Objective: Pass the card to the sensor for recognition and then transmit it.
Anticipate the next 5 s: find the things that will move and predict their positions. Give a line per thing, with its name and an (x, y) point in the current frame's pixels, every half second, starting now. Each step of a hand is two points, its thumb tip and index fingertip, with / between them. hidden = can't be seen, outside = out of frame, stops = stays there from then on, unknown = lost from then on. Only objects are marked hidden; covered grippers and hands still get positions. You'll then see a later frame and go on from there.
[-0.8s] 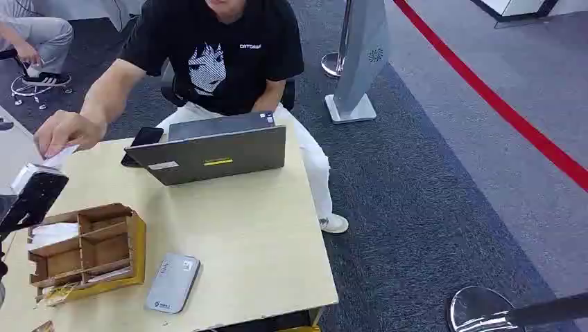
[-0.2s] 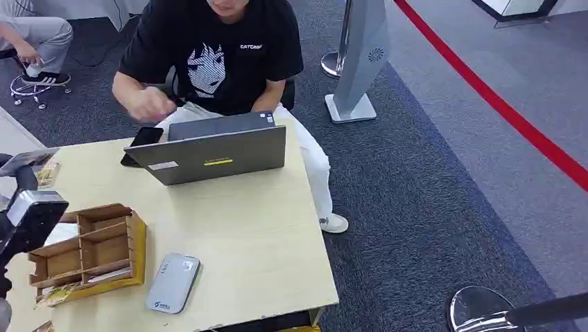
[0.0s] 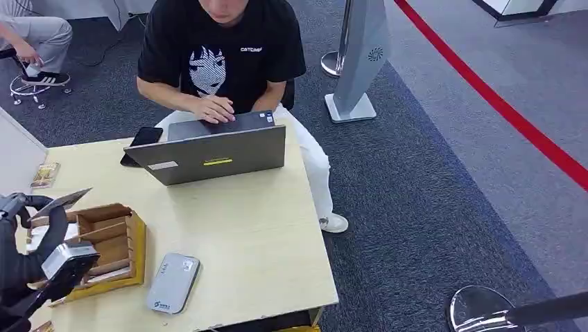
white printed card: (62, 203) (122, 249) (148, 271) (134, 251) (120, 232) (94, 210) (49, 181) (65, 156) (95, 158) (99, 165) (99, 165)
left robot hand: (56, 205)/(50, 201) (119, 254)/(114, 246) (145, 274)/(140, 265) (131, 256)/(126, 247) (118, 237)/(112, 229) (92, 214)/(86, 207) (49, 185)/(42, 178) (56, 206)/(23, 167) (67, 265)/(39, 207) (51, 304)/(43, 244) (57, 314)/(48, 254)
human hand on the right: (225, 107)/(233, 116) (227, 115)/(238, 123) (228, 115)/(239, 123) (227, 114)/(238, 122) (226, 114)/(237, 121) (184, 124)/(194, 133) (80, 149)/(87, 164) (71, 149)/(69, 160) (103, 148)/(94, 156) (126, 124)/(113, 133) (138, 119)/(130, 128)

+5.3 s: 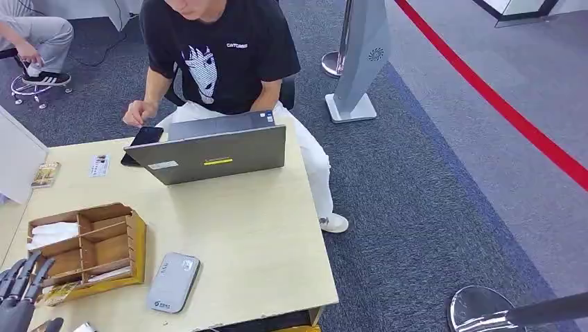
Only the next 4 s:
yellow card: (59, 293) (59, 293) (58, 293) (56, 290) (49, 269) (49, 208) (48, 147) (48, 156) (48, 165)
left robot hand: (60, 320)/(51, 260) (46, 313)/(38, 255) (51, 305)/(47, 251) (55, 295)/(55, 269) (54, 271)/(51, 258) (48, 221)/(32, 191) (42, 171)/(13, 124) outside outside
human hand on the right: (146, 116)/(141, 126) (144, 116)/(139, 127) (143, 118)/(139, 128) (139, 117)/(133, 126) (110, 115)/(101, 119) (75, 128)/(66, 134) (40, 140)/(30, 149) (119, 128)/(117, 137) (197, 117)/(203, 125)

